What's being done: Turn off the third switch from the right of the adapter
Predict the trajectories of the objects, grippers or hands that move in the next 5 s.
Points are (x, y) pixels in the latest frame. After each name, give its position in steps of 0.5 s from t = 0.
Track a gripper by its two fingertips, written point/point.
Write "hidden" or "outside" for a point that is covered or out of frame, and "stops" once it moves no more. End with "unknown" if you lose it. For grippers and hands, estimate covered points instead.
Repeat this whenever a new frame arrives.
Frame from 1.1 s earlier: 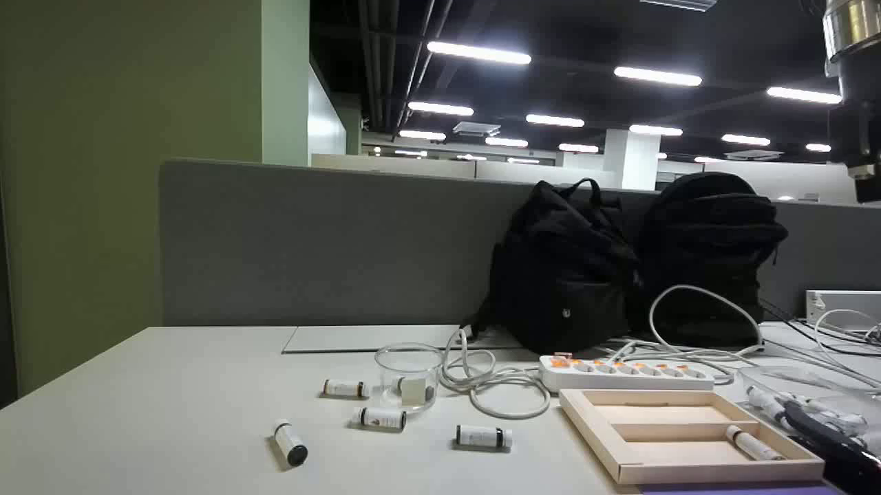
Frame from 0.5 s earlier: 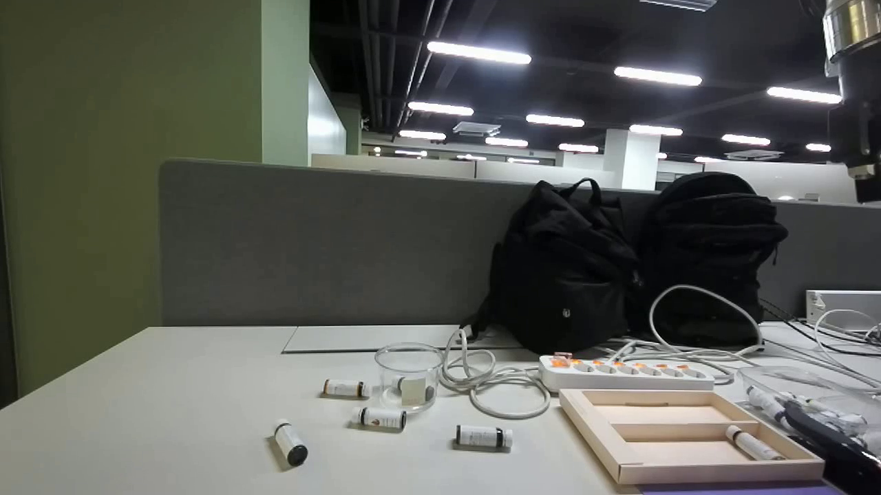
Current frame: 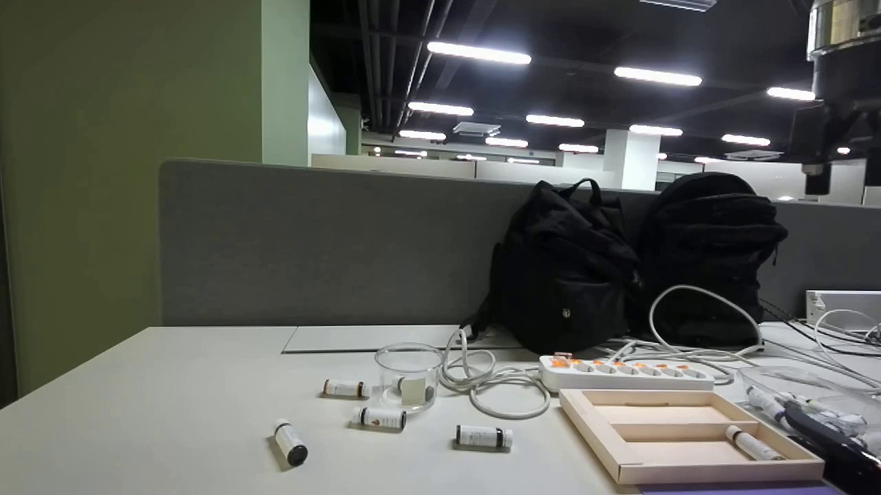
robot gripper: (818, 194)/(880, 188) (716, 189)/(761, 188) (692, 209)/(733, 211) (674, 232)/(711, 236) (651, 266)/(679, 270) (638, 293)/(655, 297) (635, 310)/(645, 313) (635, 334)/(639, 336) (637, 349)/(641, 351) (639, 355)/(643, 357) (637, 362)/(641, 363)

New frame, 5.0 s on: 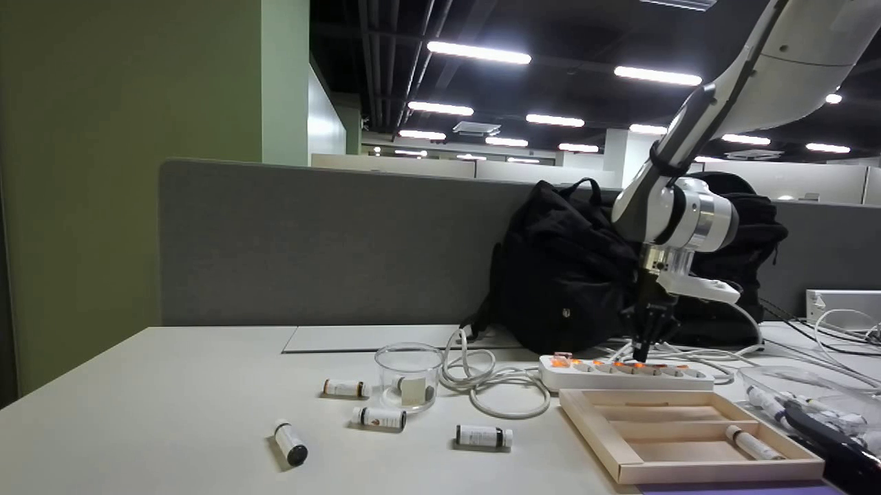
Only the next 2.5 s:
robot gripper: (637, 362)/(641, 363) (636, 363)/(641, 364) (629, 349)/(634, 350) (621, 334)/(626, 335) (614, 319)/(618, 320) (624, 271)/(628, 272)

